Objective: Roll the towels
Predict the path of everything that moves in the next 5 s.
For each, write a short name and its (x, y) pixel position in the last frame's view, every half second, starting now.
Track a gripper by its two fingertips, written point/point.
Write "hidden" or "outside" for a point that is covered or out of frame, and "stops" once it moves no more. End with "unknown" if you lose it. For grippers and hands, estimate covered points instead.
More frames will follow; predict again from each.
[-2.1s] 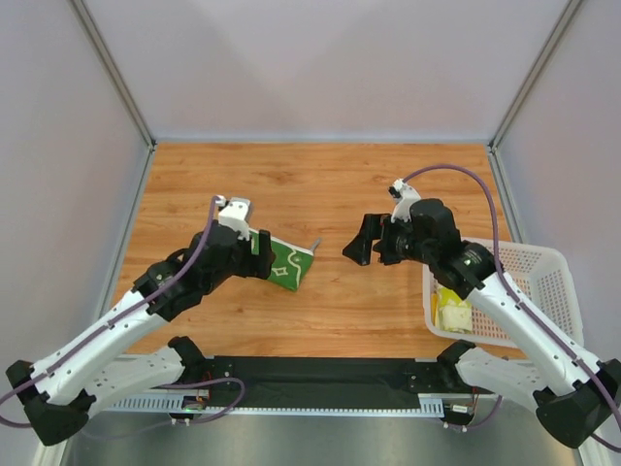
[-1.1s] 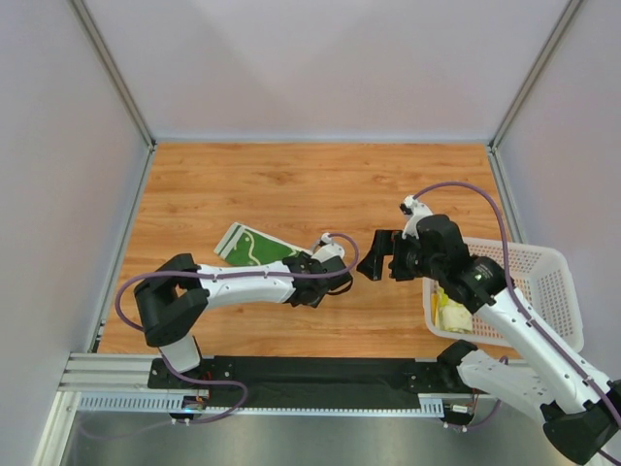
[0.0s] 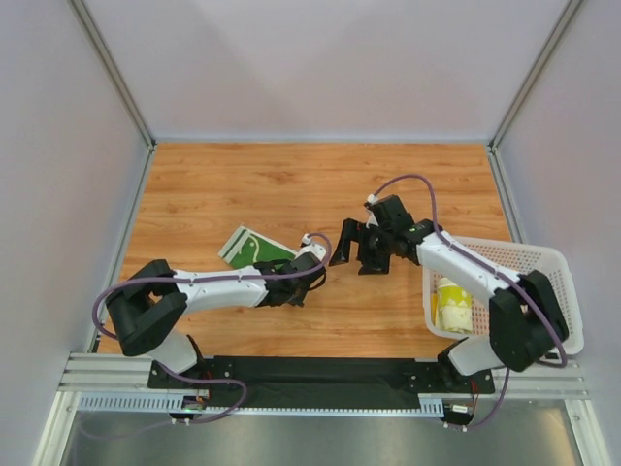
green patterned towel: (269, 260) (273, 264) (274, 266) (279, 270) (288, 276) (294, 280) (292, 278) (286, 277) (281, 276) stops
robot's left gripper: (296, 292)/(296, 292) (299, 290)/(299, 290) (299, 293)/(299, 293) (303, 298)/(303, 298) (309, 314)/(309, 314) (316, 312)/(316, 312) (304, 308)/(304, 308) (291, 308)/(291, 308) stops
robot's right gripper: (331, 263)/(358, 272) (303, 267)/(327, 277) (311, 271)/(318, 274) (322, 274)/(322, 274) (333, 260)/(346, 262) (352, 243)/(366, 244) (350, 245)/(362, 246) (332, 273)/(341, 272) (312, 284)/(315, 283) (300, 297)/(302, 296) (305, 294)/(307, 293)

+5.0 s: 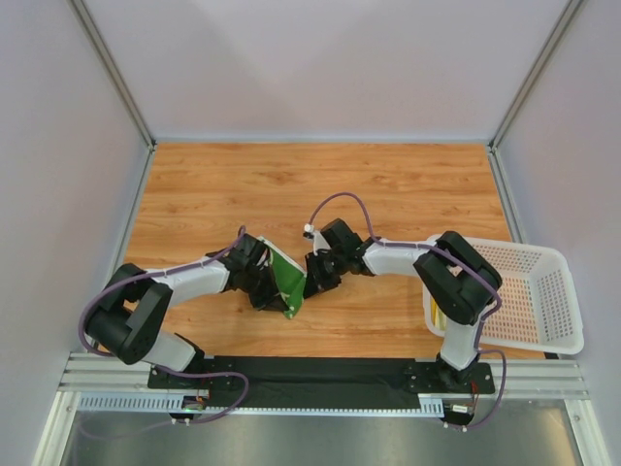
green patterned towel: (278, 276) (277, 276) (277, 275) (278, 272) (281, 270) (284, 268) (285, 267) (285, 265) (291, 271) (305, 290) (311, 303)
robot's left gripper: (287, 309)/(287, 309) (285, 308)/(285, 308) (283, 307)/(283, 307) (282, 304)/(282, 304) (277, 280)/(284, 280) (293, 300)/(300, 304) (288, 298)/(300, 305) (291, 296)/(293, 298) (300, 297)/(300, 297) (307, 322)/(307, 322) (325, 328)/(325, 328)
robot's right gripper: (304, 295)/(306, 294) (297, 292)/(299, 292) (293, 289)/(294, 289) (302, 280)/(303, 280) (308, 279)/(309, 279) (311, 279)/(311, 279) (312, 279)/(312, 279) (310, 277)/(310, 277) (319, 272)/(320, 272) (368, 265)/(369, 265) (352, 286)/(361, 286)

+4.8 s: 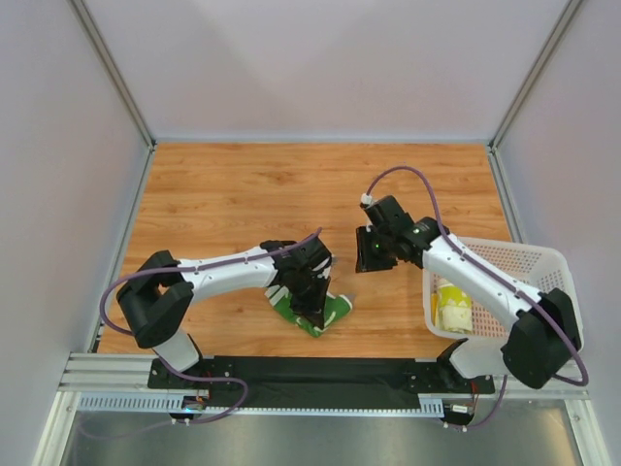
robot's left gripper: (322, 327)/(322, 327) (328, 327)/(328, 327) (329, 322)/(329, 322) (329, 314)/(329, 314) (328, 313)/(328, 313) (328, 312)/(328, 312) (328, 312)/(328, 312) (328, 313)/(328, 313) (321, 310)/(328, 308) (309, 309)/(316, 312) (322, 316)/(332, 324)
robot's right gripper: (358, 269)/(366, 269) (347, 290)/(356, 290) (341, 303)/(352, 304) (330, 306)/(341, 308) (327, 304)/(340, 308) (332, 294)/(344, 298) (334, 293)/(346, 298) (334, 297)/(336, 298) (339, 298)/(341, 298) stops

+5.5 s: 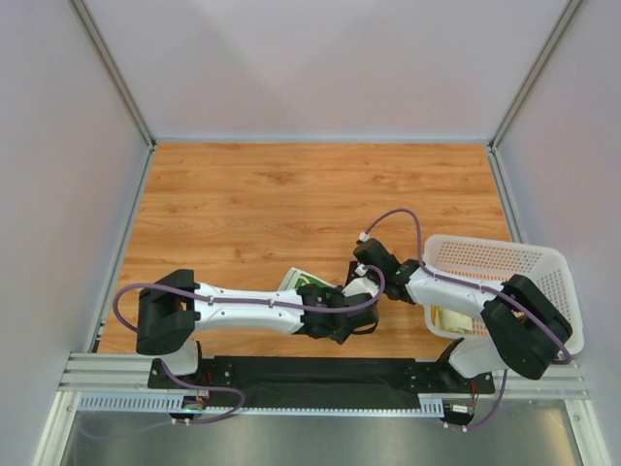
green patterned towel: (316, 297) (314, 299) (313, 299) (310, 299) (310, 302) (308, 303) (303, 303) (300, 302) stops
robot's left gripper: (332, 318)/(343, 328) (321, 322)/(333, 332) (323, 322)/(326, 324) (323, 322)/(325, 324) (317, 322)/(320, 323) (306, 324)/(309, 325) (305, 320)/(307, 320) (305, 321)/(307, 320) (300, 320)/(302, 319) (289, 316)/(296, 313) (287, 304)/(298, 307)
robot's right gripper: (339, 302)/(341, 303) (337, 303)/(339, 303) (335, 302)/(337, 302) (336, 301)/(340, 302) (338, 295)/(348, 297) (356, 283)/(367, 285) (340, 290)/(353, 293) (318, 301)/(331, 304) (307, 296)/(316, 299) stops

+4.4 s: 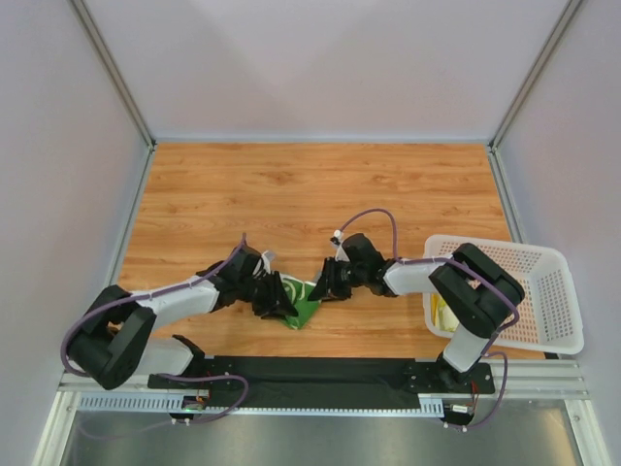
green patterned towel: (297, 300) (297, 300) (301, 301) (304, 302) (305, 301) (305, 301) (310, 305) (314, 316) (308, 319) (303, 319) (300, 319)
robot's left gripper: (291, 316)/(297, 313) (285, 305)/(296, 307) (300, 314)/(311, 321) (303, 318)/(315, 327) (302, 319)/(315, 328) (310, 321)/(310, 321) (316, 323)/(316, 323) (315, 332)/(315, 332) (307, 333)/(307, 333) (300, 330)/(300, 330) (299, 330)/(299, 330)
robot's right gripper: (310, 298)/(313, 299) (311, 297)/(315, 298) (314, 300)/(318, 301) (315, 301)/(319, 302) (315, 301)/(318, 302) (316, 300)/(322, 301) (325, 300)/(333, 302) (337, 285)/(350, 288) (348, 276)/(362, 279) (333, 297)/(345, 300) (309, 298)/(321, 300)

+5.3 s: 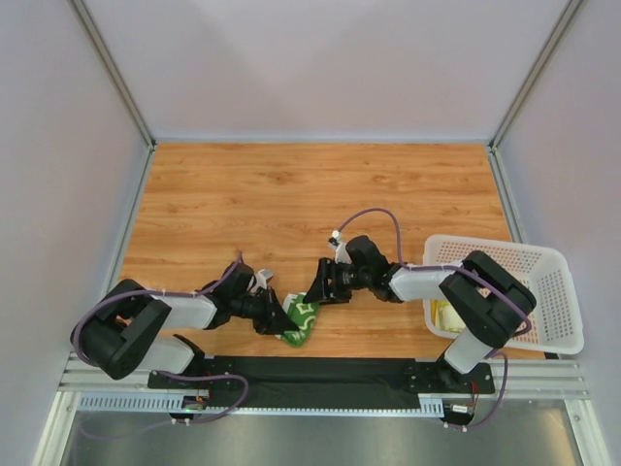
green patterned towel: (298, 319) (298, 319) (294, 319) (291, 317) (292, 317) (293, 318) (295, 318) (303, 316) (316, 318) (324, 325) (321, 323)
robot's left gripper: (297, 330)/(297, 330) (296, 330)/(296, 330) (293, 331)/(293, 331) (272, 321)/(280, 317) (275, 316)/(286, 318) (284, 325)/(295, 329) (287, 328)/(302, 336) (294, 330)/(298, 331) (313, 332)/(316, 334) (318, 340)/(321, 342) (312, 335)/(315, 335)
robot's right gripper: (303, 300)/(315, 302) (304, 303)/(320, 305) (298, 311)/(306, 312) (297, 307)/(302, 308) (299, 307)/(304, 308) (300, 308)/(306, 308) (301, 309)/(307, 309) (303, 307)/(314, 308) (330, 295)/(343, 298) (350, 278)/(365, 281) (344, 278)/(361, 282)

